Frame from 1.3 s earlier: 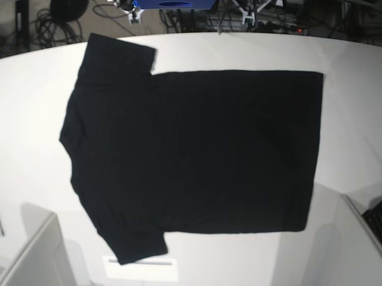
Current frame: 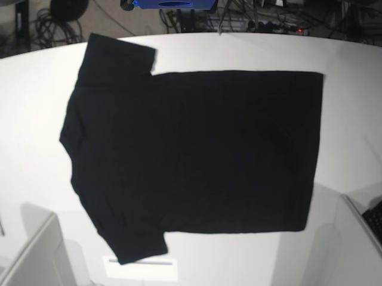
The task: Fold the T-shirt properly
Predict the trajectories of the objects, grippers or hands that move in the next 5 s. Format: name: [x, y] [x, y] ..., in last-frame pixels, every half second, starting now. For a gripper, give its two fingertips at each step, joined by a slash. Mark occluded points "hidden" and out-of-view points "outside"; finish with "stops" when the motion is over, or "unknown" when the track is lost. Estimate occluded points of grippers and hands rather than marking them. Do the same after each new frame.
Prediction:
left gripper: outside outside outside [53, 56]/[58, 56] [66, 78]/[81, 80] [68, 82]/[90, 83] [70, 78]/[88, 79] [72, 72]/[82, 72] [76, 65]/[83, 63] [80, 66]/[90, 64] [81, 63]/[90, 62]
right gripper: outside outside outside outside [343, 62]/[352, 60] [324, 70]/[344, 68] [314, 74]/[333, 73] [311, 77]/[319, 77] [310, 78]/[314, 79] [310, 78]/[313, 79] [314, 74]/[317, 75]

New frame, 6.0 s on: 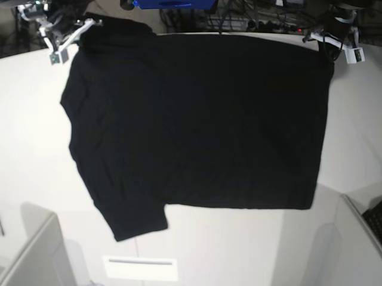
black T-shirt: [191, 123] [191, 132] [191, 141] [191, 149] [190, 151] [190, 153] stops
left gripper: [79, 45]/[82, 44] [75, 68]/[78, 67] [72, 91]/[75, 90] [69, 112]/[72, 110] [70, 122]/[73, 121] [72, 133]/[75, 131] [73, 140]/[78, 137] [73, 135]/[81, 130] [67, 105]/[76, 101] [67, 97]/[80, 93] [70, 102]/[84, 95]
right gripper: [328, 61]/[331, 62] [330, 76]/[333, 76] [332, 90]/[335, 90] [333, 103]/[337, 104] [333, 114]/[336, 115] [333, 125]/[336, 126] [330, 134]/[335, 135] [327, 132]/[334, 133] [332, 108]/[340, 107] [325, 103]/[333, 102] [317, 110]/[327, 110]

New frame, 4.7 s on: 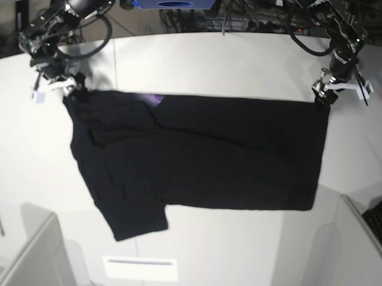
black T-shirt: [190, 155] [190, 155] [190, 155] [195, 139] [196, 114] [197, 107] [195, 106] stops
left gripper: [69, 100]/[84, 95] [71, 102]/[84, 95] [75, 97]/[78, 95] [74, 84]/[77, 82] [70, 62]/[73, 60] [65, 56]/[72, 53] [56, 56]/[64, 52] [59, 96]/[67, 91] [85, 161]/[93, 156] [95, 181]/[102, 175] [104, 184]/[113, 175]
right gripper: [318, 106]/[328, 106] [317, 112]/[327, 113] [321, 111]/[324, 113] [326, 93]/[329, 94] [329, 69]/[332, 70] [332, 63]/[337, 65] [340, 78]/[347, 76] [353, 87]/[360, 84] [373, 98]/[379, 97] [373, 100]/[379, 98] [372, 95]/[378, 94]

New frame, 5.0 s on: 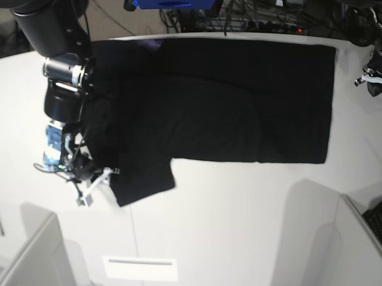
left gripper: [104, 184]/[113, 175] [106, 178]/[109, 175] [104, 173]/[107, 170] [103, 170]/[106, 168] [103, 170]/[106, 168] [103, 170]/[106, 168] [103, 171]/[106, 168] [103, 171]/[106, 169] [98, 169]/[101, 167] [91, 160]/[94, 158] [84, 147]/[87, 145]
right gripper: [372, 95]/[378, 94] [360, 108]/[367, 107] [336, 147]/[344, 148] [317, 170]/[325, 171] [310, 171]/[318, 175] [307, 165]/[313, 172] [310, 162]/[314, 167] [312, 160]/[315, 161] [312, 157]/[315, 158] [322, 153]/[325, 155] [324, 145]/[327, 146]

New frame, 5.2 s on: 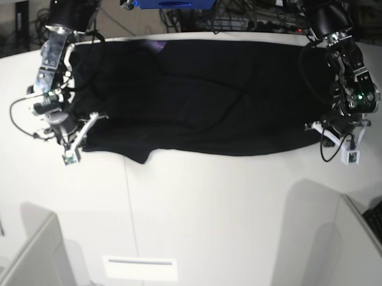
black T-shirt: [198, 97] [197, 89] [196, 81] [196, 78] [196, 75] [196, 75] [196, 75] [196, 75] [196, 80] [192, 103] [187, 110]
left gripper: [81, 141]/[84, 140] [81, 119]/[84, 118] [80, 97]/[83, 95] [75, 86]/[78, 85] [69, 75]/[72, 74] [63, 73]/[69, 72] [57, 71]/[66, 70] [58, 72]/[68, 71] [80, 87]/[84, 86] [78, 110]/[81, 108] [72, 118]/[75, 117]
right gripper: [325, 142]/[328, 143] [328, 126]/[331, 127] [330, 110]/[333, 111] [331, 102]/[334, 104] [331, 95]/[335, 96] [336, 92]/[341, 93] [341, 90]/[347, 90] [340, 87]/[346, 87] [320, 88]/[323, 89] [315, 111]/[318, 112] [309, 111]/[312, 112]

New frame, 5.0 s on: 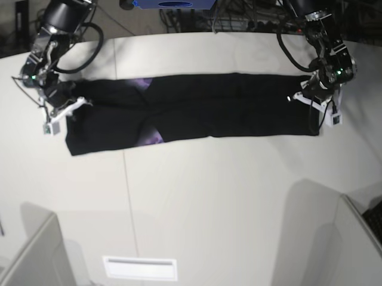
black T-shirt: [187, 110] [187, 109] [187, 108] [187, 108] [187, 108] [200, 106] [200, 105] [185, 107] [178, 108] [176, 108] [174, 108]
left gripper: [72, 118]/[75, 117] [68, 128]/[72, 127] [68, 128]/[72, 126] [68, 125]/[73, 123] stops
right gripper: [309, 111]/[312, 112] [338, 102]/[344, 102] [332, 103]/[339, 104] [317, 105]/[325, 109] [314, 111]/[319, 114] [331, 110]/[334, 112] [313, 114]/[316, 116] [265, 125]/[268, 126] [238, 129]/[241, 130] [225, 129]/[228, 131] [213, 130]/[215, 132]

